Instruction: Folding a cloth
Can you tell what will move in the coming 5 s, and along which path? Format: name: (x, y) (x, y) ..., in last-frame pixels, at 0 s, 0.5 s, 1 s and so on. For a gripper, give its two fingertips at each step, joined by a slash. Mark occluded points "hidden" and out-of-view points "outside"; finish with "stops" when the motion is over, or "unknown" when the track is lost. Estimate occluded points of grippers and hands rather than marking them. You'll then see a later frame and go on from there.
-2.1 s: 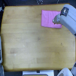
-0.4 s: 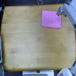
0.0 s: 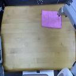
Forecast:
pink cloth: (52, 19) (52, 19) (52, 19) (52, 19) (52, 19) (52, 19) (51, 19) (51, 19) (51, 19) (49, 18) (44, 18)
robot gripper: (59, 16)/(66, 17) (58, 16)/(65, 17) (59, 17)/(65, 18) (58, 19)/(64, 19) (58, 20)/(64, 21) (59, 21)/(64, 21) (58, 21)/(62, 21) (59, 21)/(60, 21) (59, 20)/(60, 20) (56, 18)/(57, 17) (50, 16)/(51, 15)

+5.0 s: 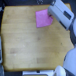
pink cloth: (44, 18) (40, 19) (35, 21) (32, 22) (31, 22) (31, 22) (31, 20) (31, 20) stops
robot gripper: (50, 16)/(51, 15) (44, 17)/(45, 16) (39, 18)/(40, 18) (34, 19)/(35, 19) (30, 22)/(31, 22) (30, 23)/(31, 23) (30, 23)/(31, 23) (29, 21)/(32, 22) (28, 20)/(33, 21) (28, 16)/(34, 17) (28, 12)/(35, 12)

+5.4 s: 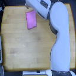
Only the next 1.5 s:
robot gripper: (28, 8)/(35, 9) (33, 1)/(40, 2) outside outside

